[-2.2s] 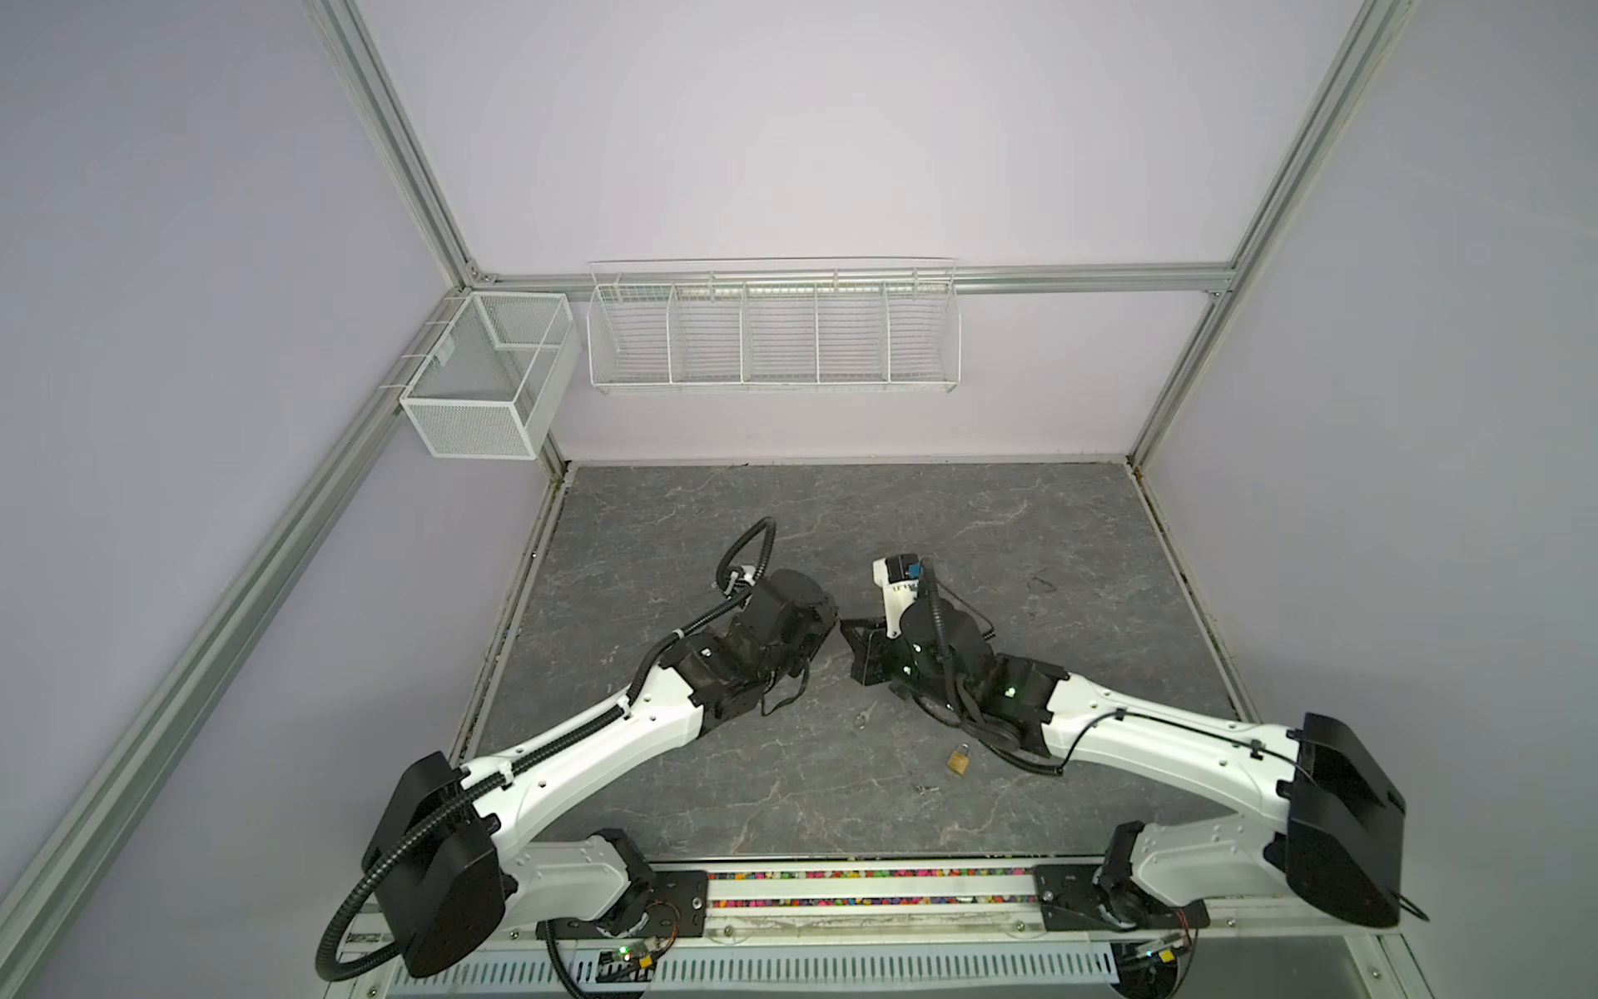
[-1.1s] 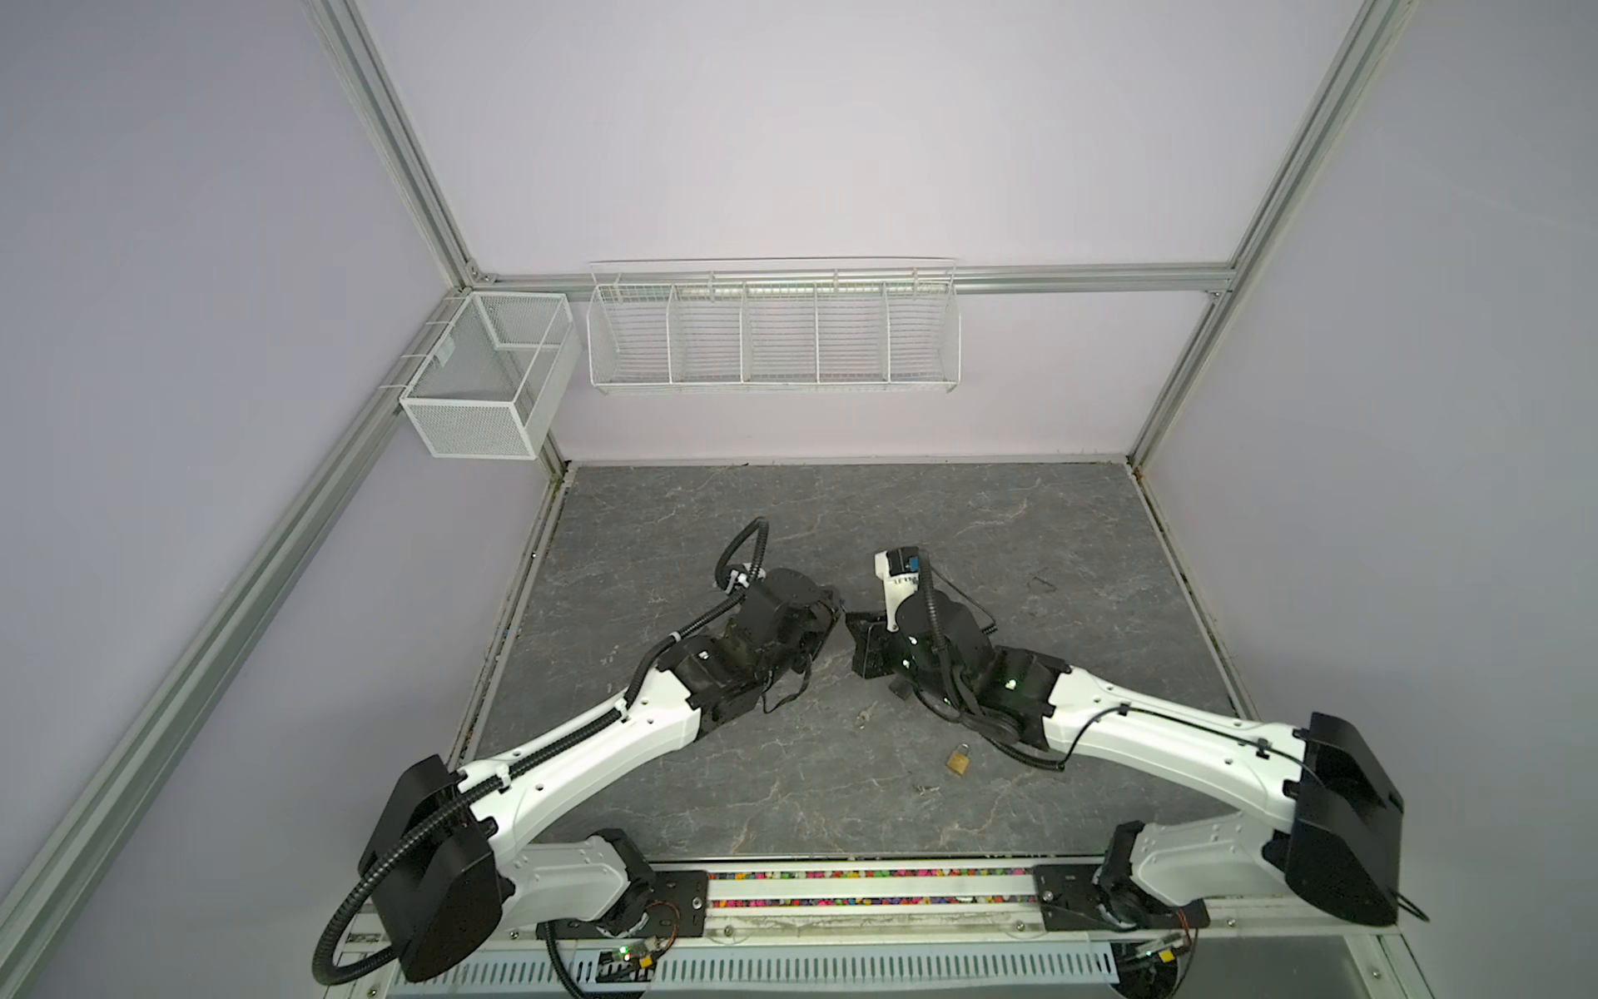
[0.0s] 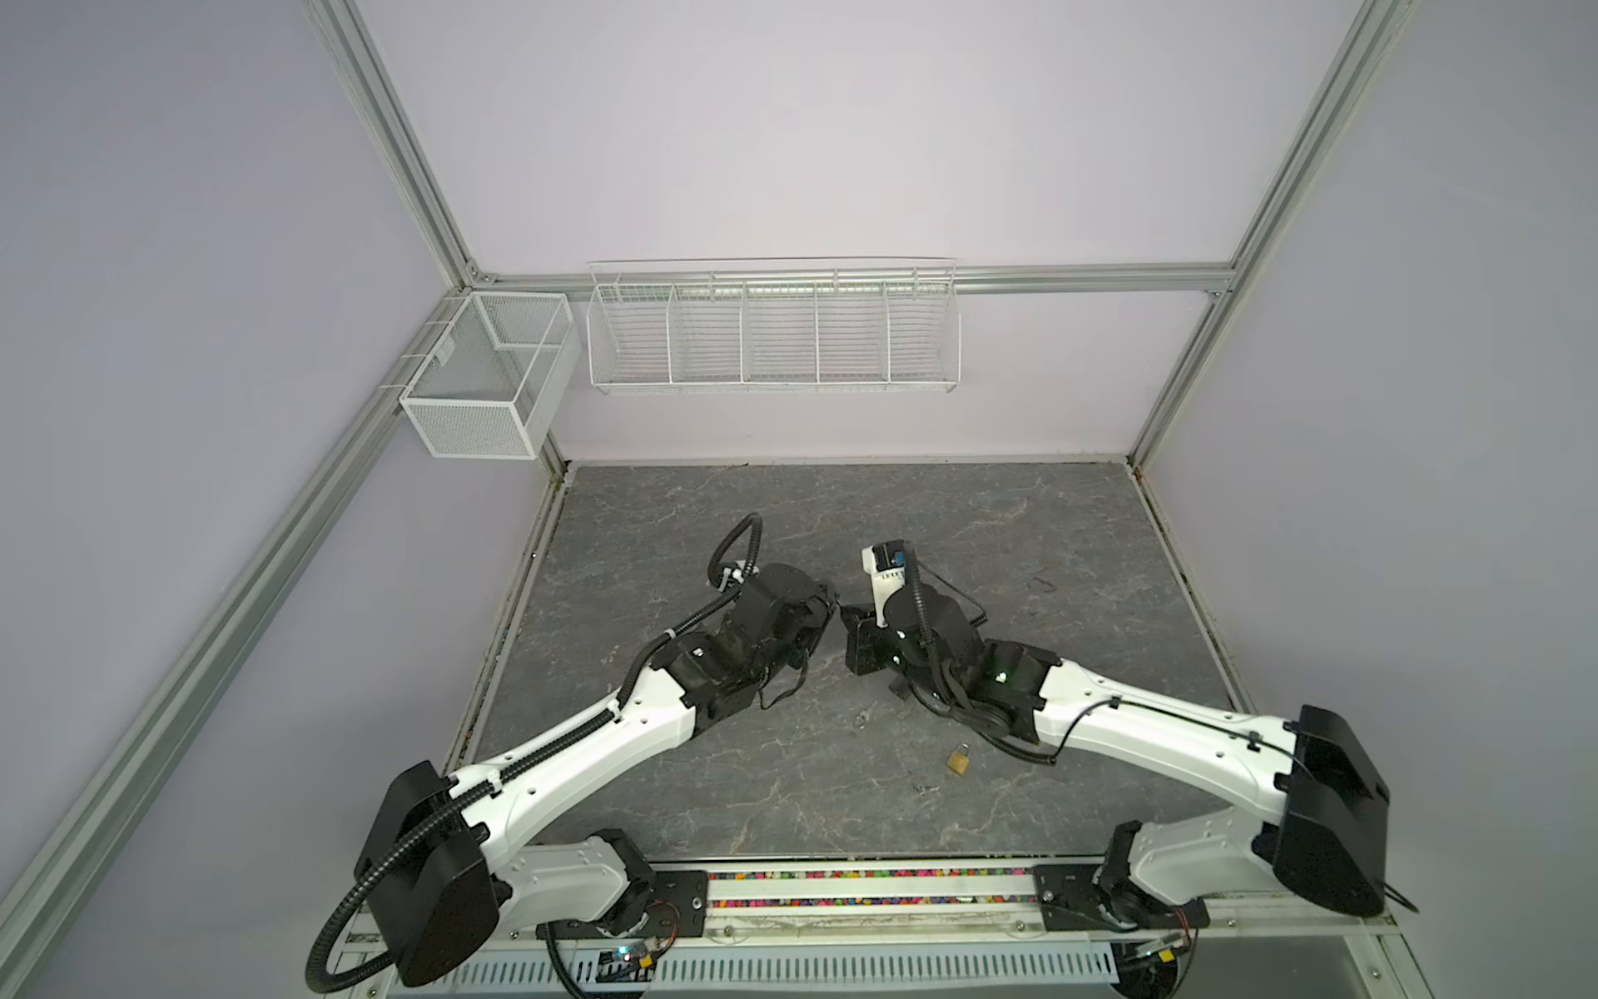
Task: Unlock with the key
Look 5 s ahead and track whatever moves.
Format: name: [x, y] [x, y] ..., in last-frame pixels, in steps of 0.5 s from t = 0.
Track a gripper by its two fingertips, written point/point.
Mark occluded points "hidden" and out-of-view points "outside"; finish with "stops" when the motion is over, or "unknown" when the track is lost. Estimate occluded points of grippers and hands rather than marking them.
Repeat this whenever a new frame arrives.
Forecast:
robot's left gripper: [824, 601]/[830, 588] [820, 603]/[824, 590] [811, 601]/[813, 588] [814, 600]/[819, 588] [804, 586]/[813, 575] [814, 583]/[826, 577] [808, 592]/[821, 586] [814, 578]/[826, 572] [813, 586]/[826, 580] [799, 592]/[813, 586] [802, 575]/[815, 568]

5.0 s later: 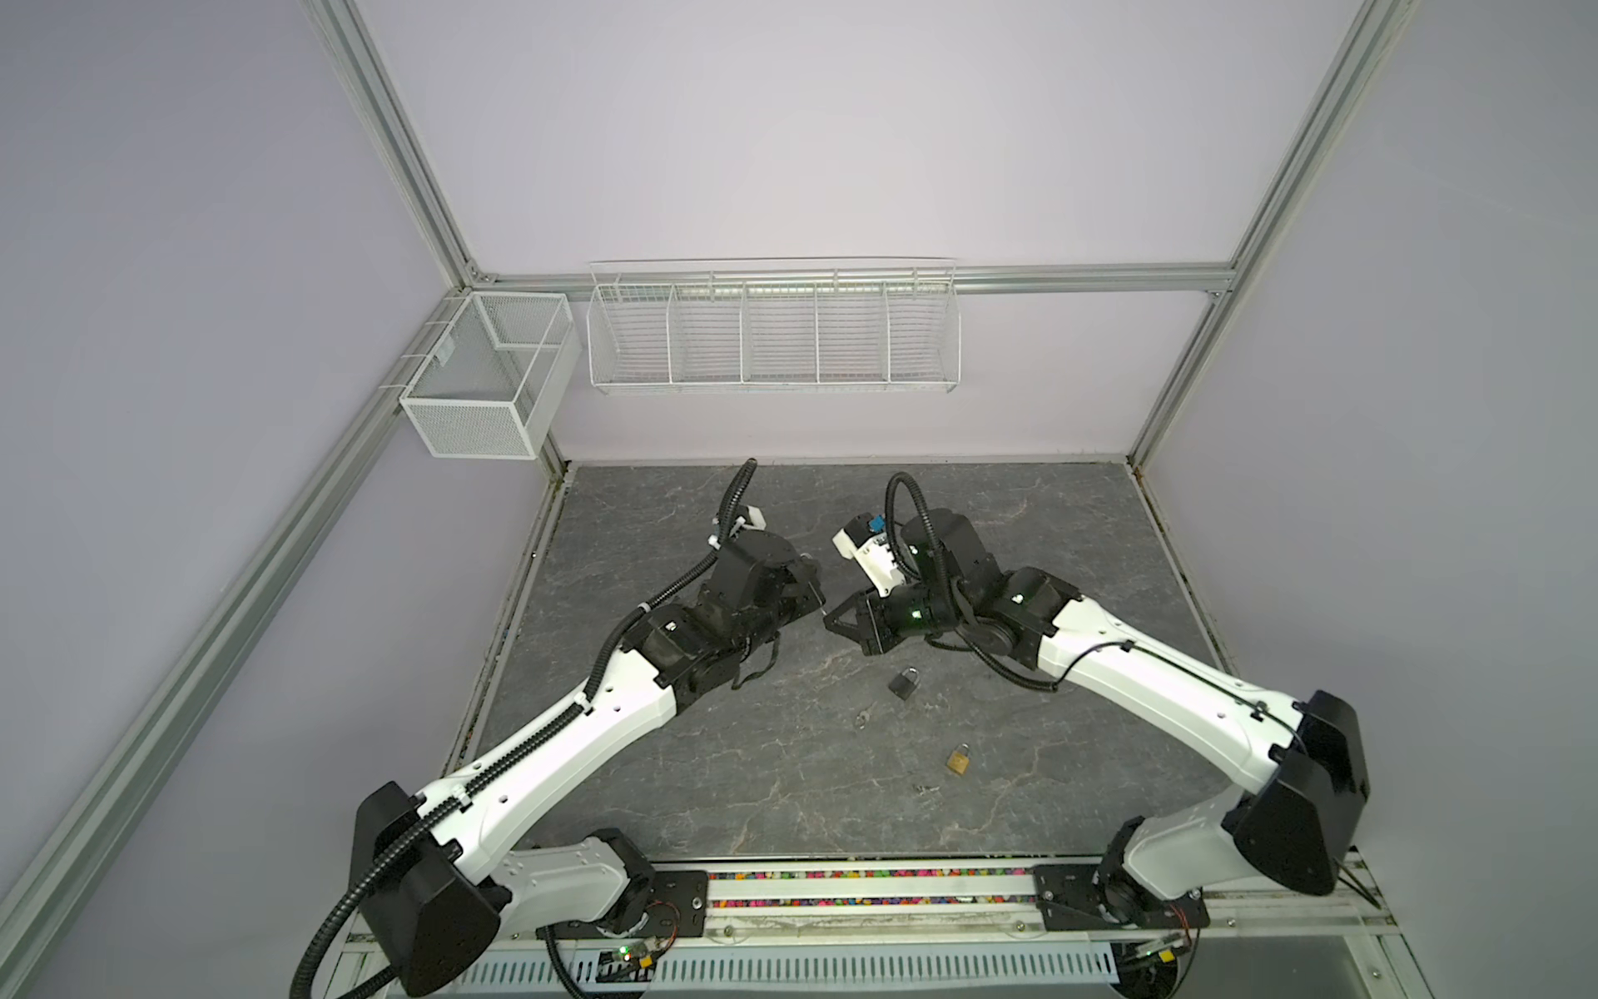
robot's right gripper: [826, 623]/[828, 622] [829, 613]/[831, 613] [819, 602]/[821, 602] stops

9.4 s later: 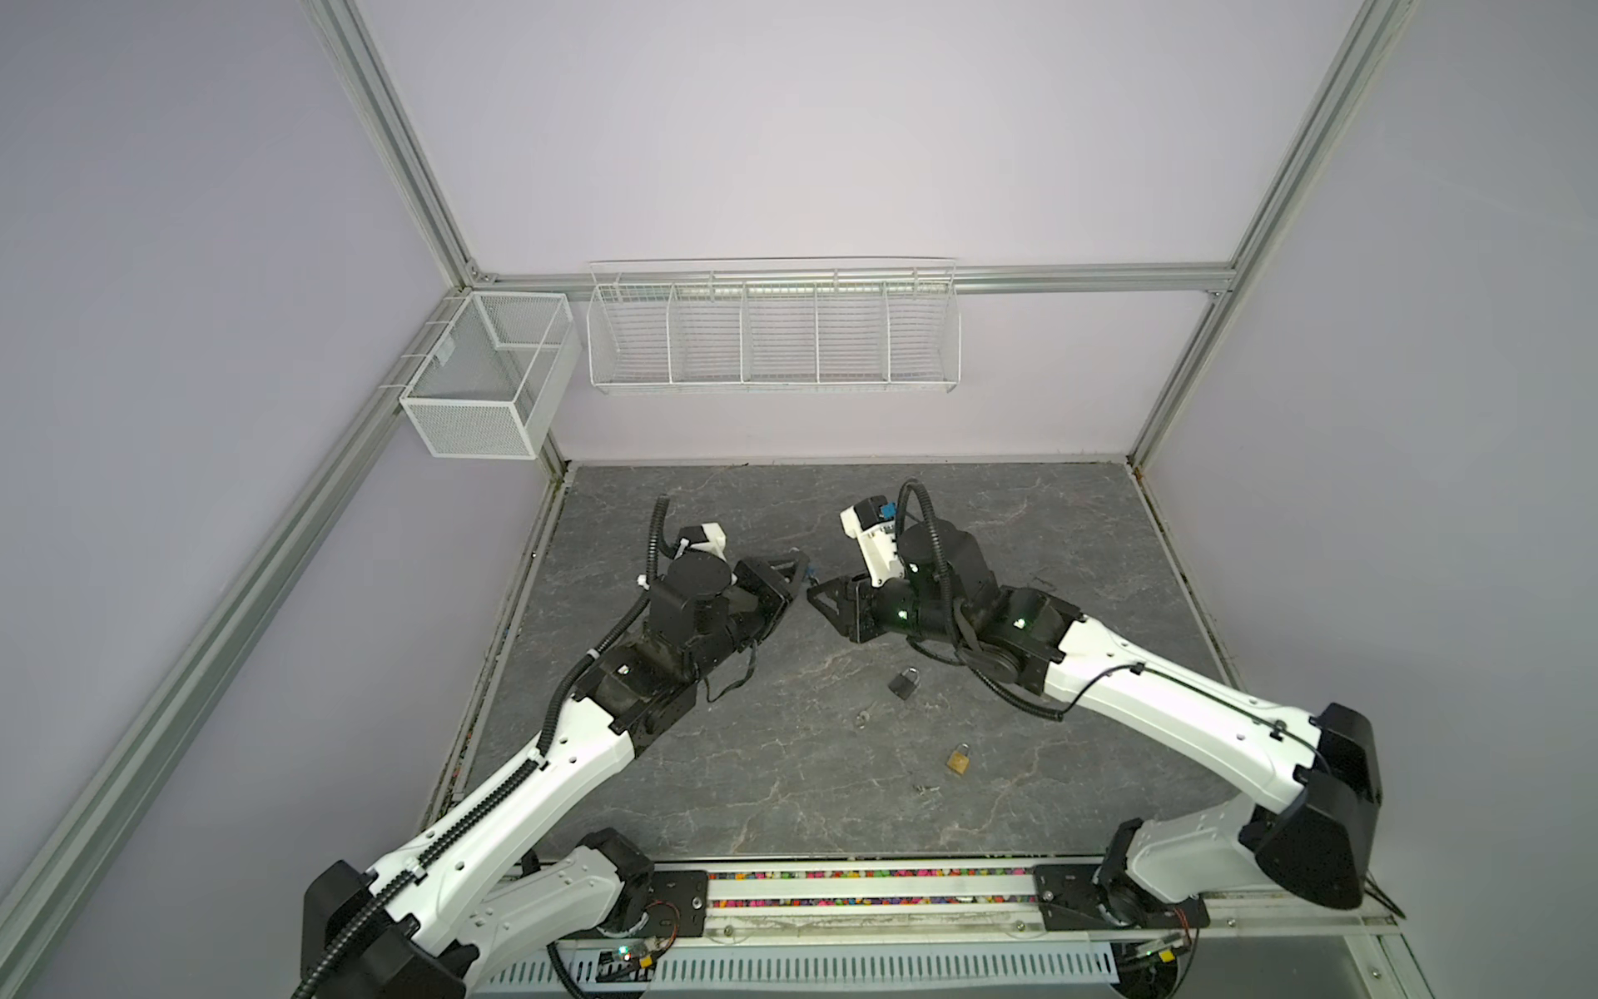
blue padlock: [804, 577] [803, 576] [802, 574] [804, 572] [806, 570] [797, 559] [804, 585] [816, 608] stops
robot's left gripper: [797, 569]/[803, 559] [797, 569]/[803, 559] [797, 568]/[804, 558] [802, 568]/[809, 558] [803, 569]/[809, 559] [804, 556]/[810, 547] [798, 592]/[812, 596] [814, 597]/[828, 605] [817, 602]/[831, 611] stops
robot's right gripper: [808, 595]/[824, 590] [808, 591]/[819, 587] [811, 588]/[814, 586] [813, 585]/[816, 584] [813, 587]/[815, 587] [818, 578]/[819, 578] [841, 565]/[872, 554] [823, 593]/[863, 577] [821, 581]/[864, 563] [825, 582]/[869, 559] [835, 590]/[879, 567]

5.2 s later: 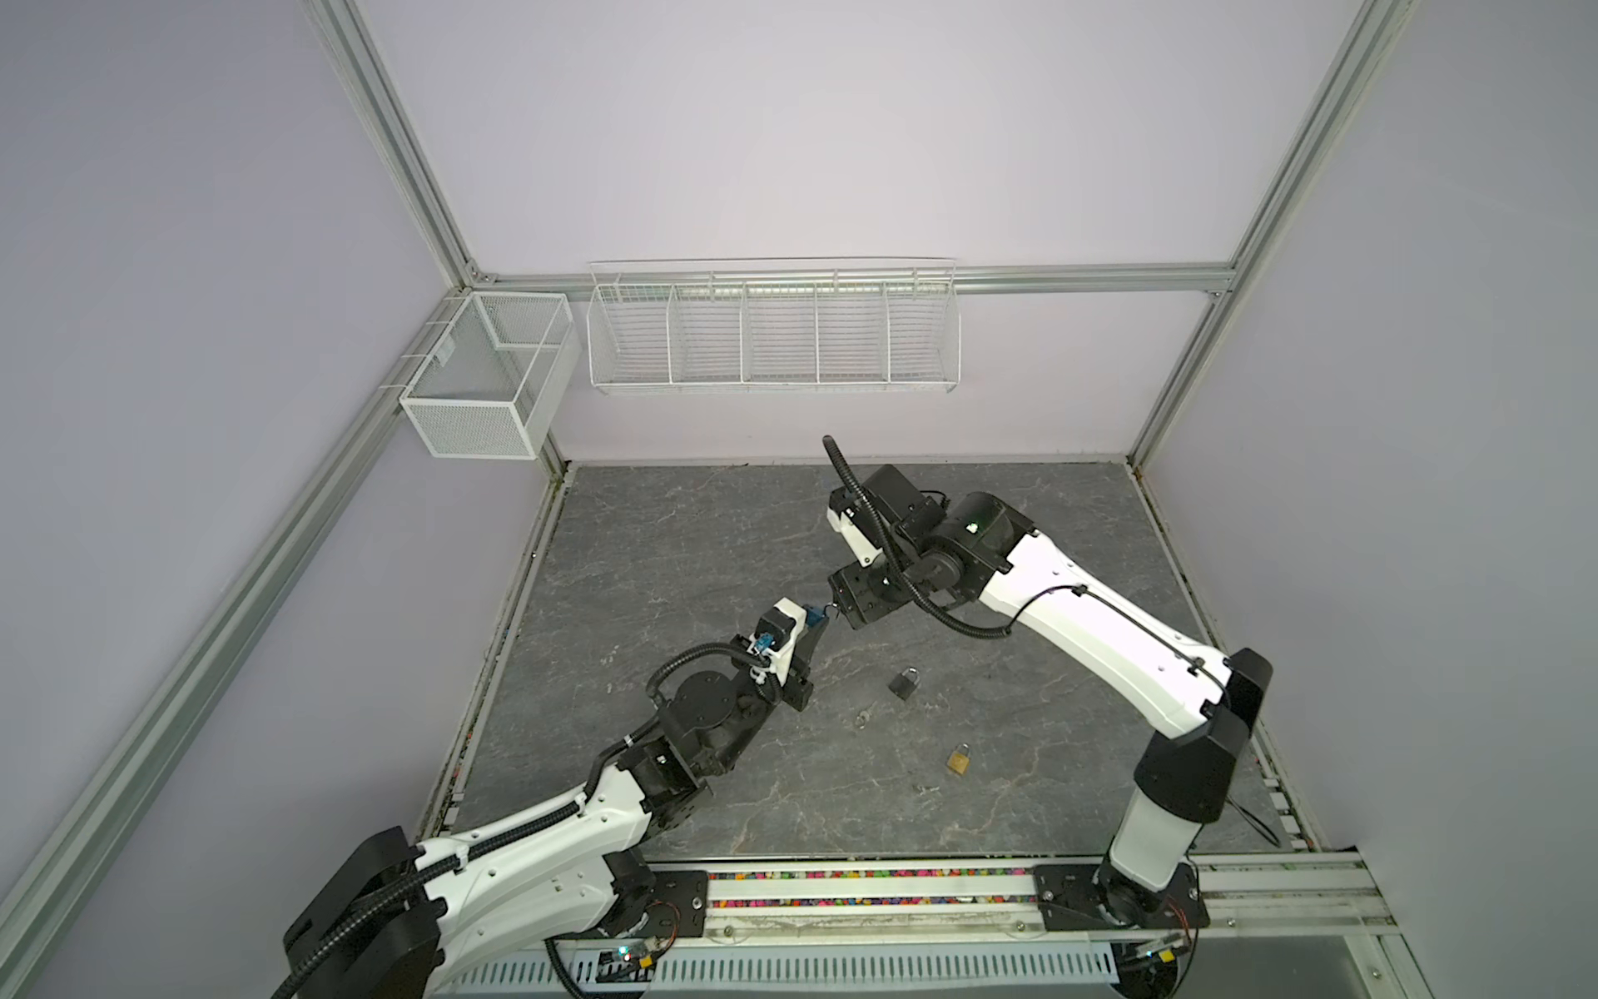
blue padlock: [816, 617] [807, 619] hidden [774, 689] stops
robot's left gripper: [810, 609]/[824, 618] [787, 623]/[801, 626] [769, 686]/[782, 685] [750, 681]/[792, 675] [730, 630]/[774, 621] [719, 627]/[763, 618] [718, 628]/[762, 619] [715, 627]/[759, 617] [727, 632]/[768, 620] [752, 646]/[788, 629] [751, 656]/[785, 636]
robot's right gripper: [839, 602]/[882, 579] [898, 632]/[944, 617] [893, 661]/[939, 656] [879, 677]/[923, 678] [852, 715]/[891, 726] [850, 723]/[878, 738] [850, 718]/[865, 727] [858, 716]/[863, 719] [861, 704]/[863, 705] [859, 706]/[861, 706] [850, 712]/[852, 712]

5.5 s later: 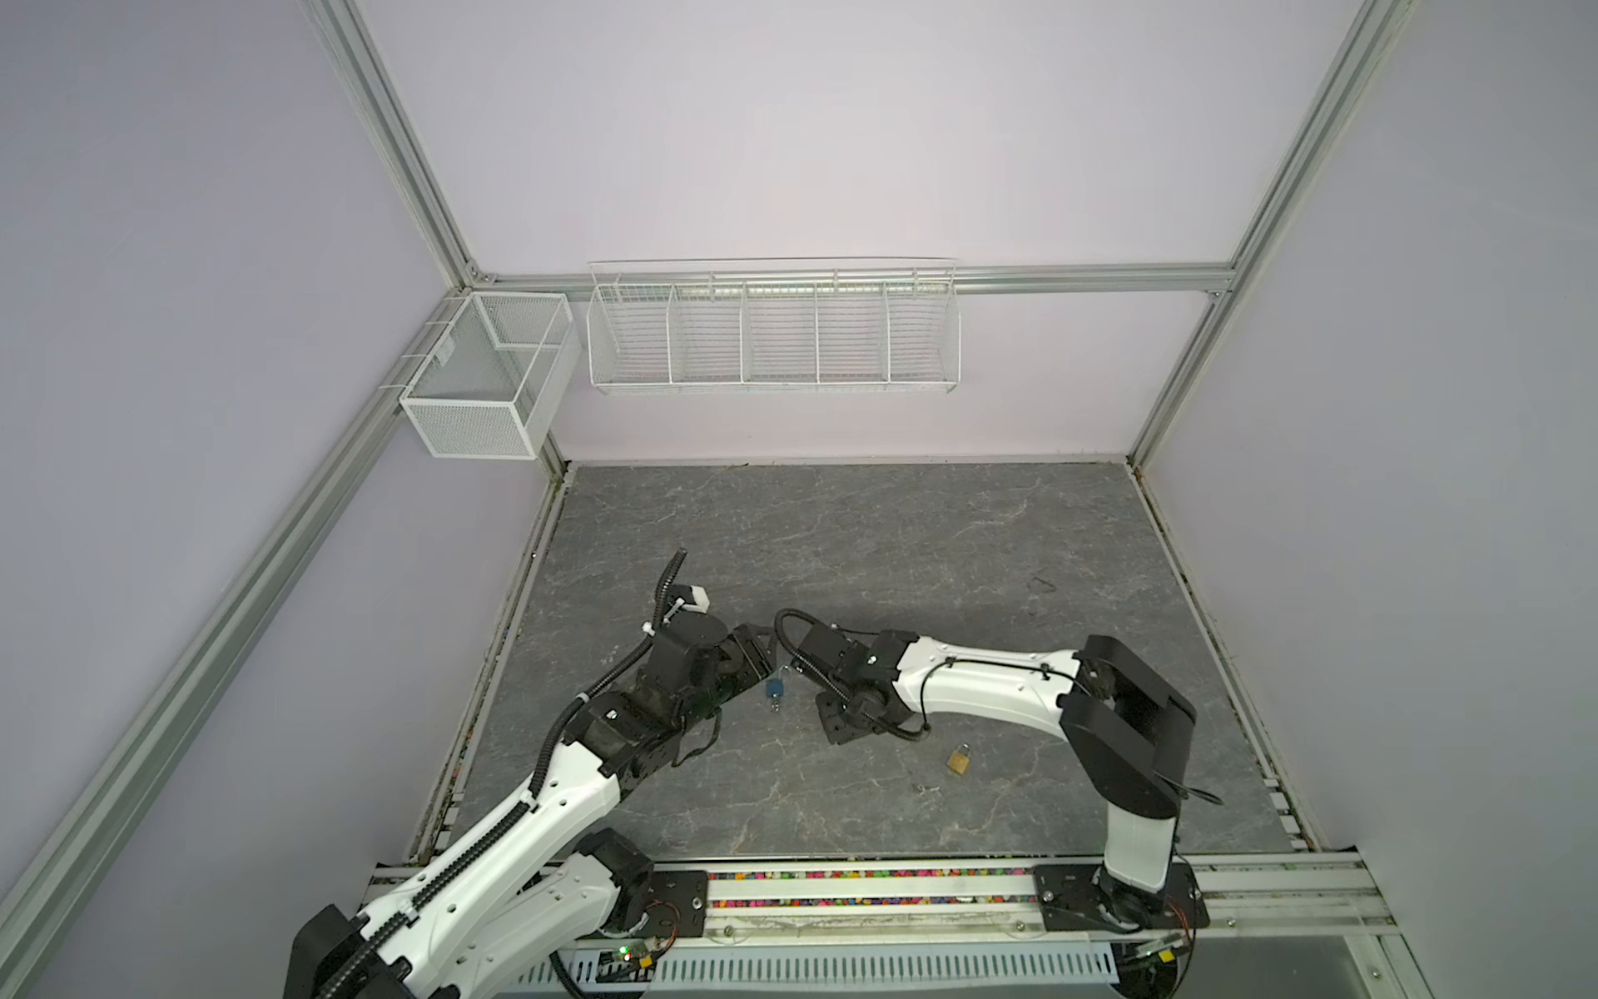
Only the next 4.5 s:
small silver key: hidden hidden hidden hidden hidden [861, 656] [863, 652] [863, 647] [881, 616] [903, 588]
robot's left gripper: [740, 655]/[774, 634] [734, 657]/[767, 636] [734, 657]/[767, 636] [739, 664]/[769, 640] [789, 660]/[811, 637] [847, 637]/[865, 627] [856, 641]/[866, 636] [859, 636]/[861, 635] [877, 593]/[879, 593] [903, 561]/[905, 562]
robot's right gripper: [838, 724]/[858, 717] [839, 718]/[861, 713] [841, 726]/[855, 723] [847, 723]/[849, 723] [860, 679]/[862, 679] [868, 669]/[870, 668] [869, 659]/[871, 659] [866, 659]/[871, 657] [895, 626]/[923, 618] [911, 605]/[917, 596]

